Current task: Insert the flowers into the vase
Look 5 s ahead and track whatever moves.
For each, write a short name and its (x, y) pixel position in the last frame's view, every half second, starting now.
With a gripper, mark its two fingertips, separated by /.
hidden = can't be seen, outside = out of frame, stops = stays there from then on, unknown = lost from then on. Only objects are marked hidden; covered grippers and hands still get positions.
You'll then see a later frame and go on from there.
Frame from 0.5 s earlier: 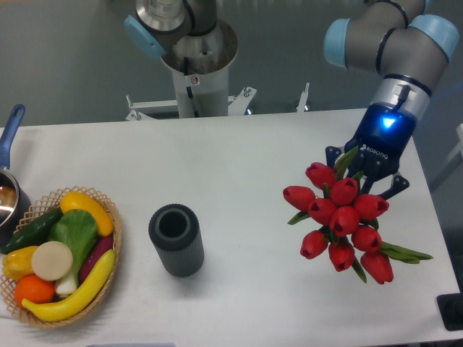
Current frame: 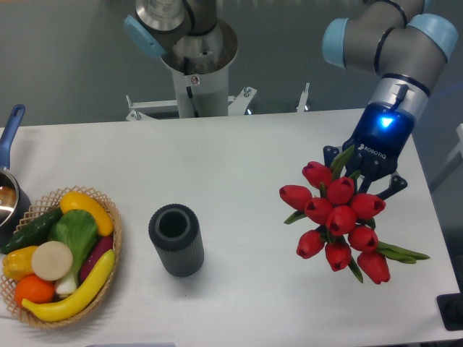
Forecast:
red tulip bouquet: (342, 220) (323, 210) (304, 199) (238, 187) (186, 169) (167, 169) (150, 172) (139, 179) (144, 205) (149, 215) (156, 209)
gripper: (344, 222)/(330, 215) (340, 222)/(326, 215) (311, 218)/(297, 208) (243, 216)/(231, 205) (194, 204)/(184, 192) (162, 197)/(154, 184) (155, 201)/(146, 188) (149, 207)/(141, 194) (157, 225)/(148, 211) (165, 230)/(156, 215) (171, 225)/(162, 212)

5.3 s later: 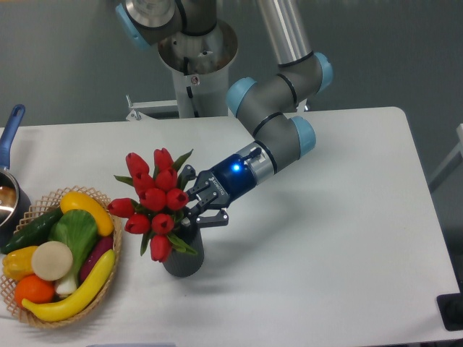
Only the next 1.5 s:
gripper: (170, 227)/(161, 214) (178, 236)/(162, 212) (198, 236)/(171, 201) (256, 216)/(221, 188)

